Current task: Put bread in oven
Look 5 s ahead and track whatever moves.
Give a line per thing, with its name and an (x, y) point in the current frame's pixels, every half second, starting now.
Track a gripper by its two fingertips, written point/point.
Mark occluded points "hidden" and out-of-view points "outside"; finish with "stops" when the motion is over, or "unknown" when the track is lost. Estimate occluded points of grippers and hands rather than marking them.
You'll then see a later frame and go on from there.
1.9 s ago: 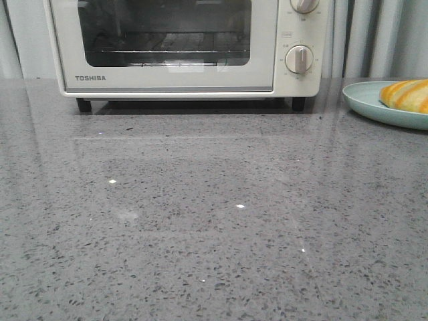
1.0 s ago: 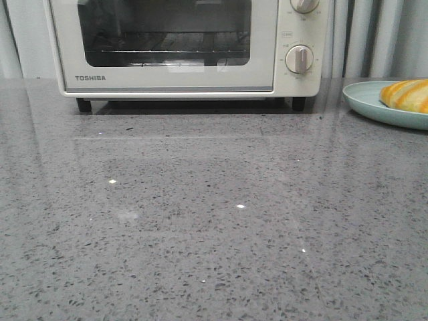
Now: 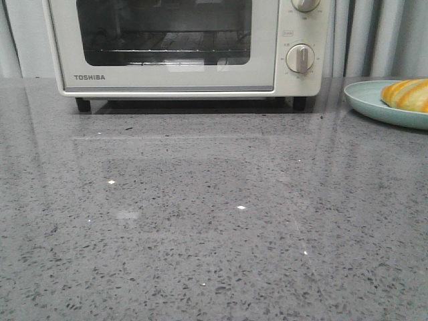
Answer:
toaster oven door with glass window: (165, 37) (165, 37) (165, 37) (165, 37) (165, 37) (165, 37) (165, 37) (163, 38) (158, 51) (154, 101) (154, 112)
left gripper: outside outside outside outside outside outside outside outside (174, 56)/(180, 49) (146, 112)/(154, 101) outside

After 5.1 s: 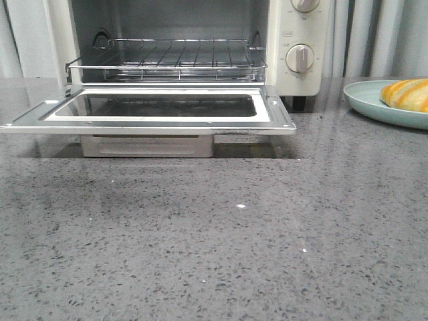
golden croissant bread: (415, 96) (415, 96) (414, 95) (414, 94) hidden (145, 13) (166, 34) (175, 35) (174, 41) stops
right gripper: outside outside (425, 106)/(426, 92) (427, 110)/(425, 94) outside (171, 33)/(185, 23) (187, 53)/(199, 41) (178, 47)/(218, 29) outside outside outside

